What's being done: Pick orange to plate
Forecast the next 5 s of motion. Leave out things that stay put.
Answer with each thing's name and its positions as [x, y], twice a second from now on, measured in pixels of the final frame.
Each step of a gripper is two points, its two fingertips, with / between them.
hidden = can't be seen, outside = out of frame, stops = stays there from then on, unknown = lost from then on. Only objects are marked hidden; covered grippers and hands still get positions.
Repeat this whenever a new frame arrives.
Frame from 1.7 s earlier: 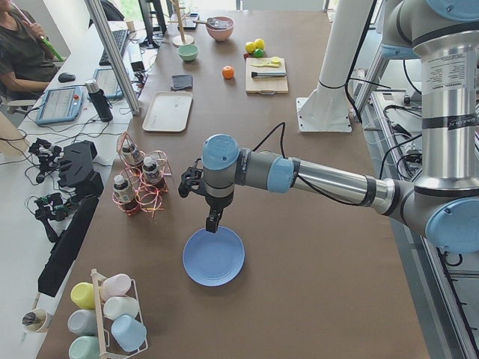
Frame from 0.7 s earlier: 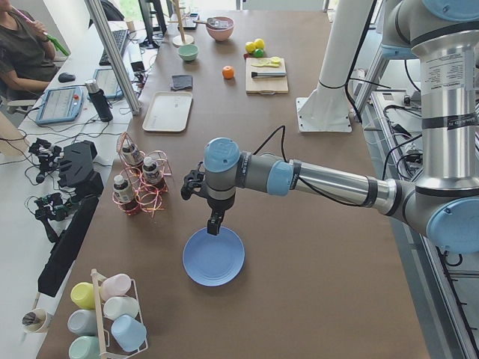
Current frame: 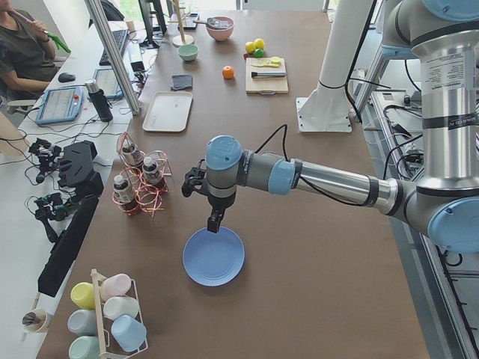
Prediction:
blue plate: [213, 256] [213, 256] [213, 256] [213, 256] [213, 256] [213, 256] [213, 256] [213, 256] [213, 256] [213, 256] [213, 246]
robot's left gripper: [216, 229]/[225, 206] [216, 229]/[225, 205] [217, 227]/[227, 203] [218, 230]/[227, 206] [221, 234]/[229, 209] [211, 264]/[219, 239] [199, 292]/[209, 267] [204, 296]/[213, 272] [209, 297]/[217, 274] [212, 294]/[219, 275] [210, 277]/[210, 275]
robot's right gripper: [247, 0]/outside [250, 1]/outside [251, 1]/outside [250, 1]/outside [251, 1]/outside [250, 1]/outside [249, 3]/outside [247, 7]/[243, 2] stops

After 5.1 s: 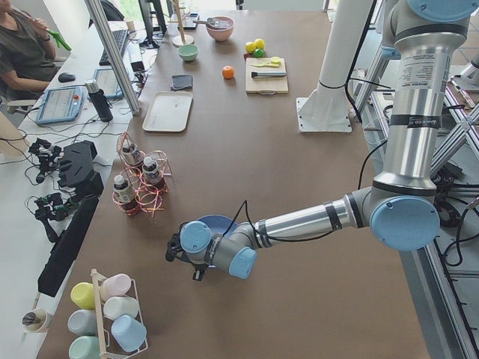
blue plate: [213, 242] [216, 187] [219, 132] [236, 111] [243, 108] [249, 108] [253, 109] stops
robot's left gripper: [205, 266]/[205, 265] [200, 206]/[200, 205] [220, 148]/[220, 148] [240, 125]/[240, 124] [251, 120]/[251, 119] [255, 119]/[255, 118] [258, 122]/[258, 122] [258, 124]/[258, 123] [258, 125]/[258, 124] [260, 121]/[258, 109] [251, 125]/[248, 110]
robot's right gripper: [241, 8]/[238, 3] [230, 14]/[228, 9] [228, 40]/[227, 34] [229, 57]/[229, 50] [227, 65]/[227, 57] [229, 71]/[229, 63] [230, 74]/[230, 66] [231, 75]/[231, 67] [229, 75]/[229, 68] [227, 74]/[227, 68] [243, 93]/[245, 87]

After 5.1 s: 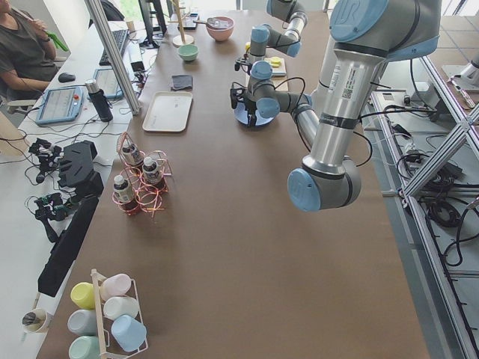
robot's left gripper: [249, 127]/[247, 111] [248, 128]/[247, 112] [248, 126]/[248, 110] [247, 126]/[246, 110] [233, 130]/[232, 114] [216, 151]/[220, 134] [223, 204]/[230, 183] [225, 220]/[232, 197] [223, 221]/[230, 198] [223, 239]/[230, 214] [228, 254]/[234, 227]
robot's right gripper: [250, 99]/[252, 93] [258, 110]/[259, 103] [258, 112]/[259, 104] [256, 110]/[258, 100] [239, 75]/[241, 67] [231, 32]/[229, 25] [241, 1]/outside outside outside outside outside

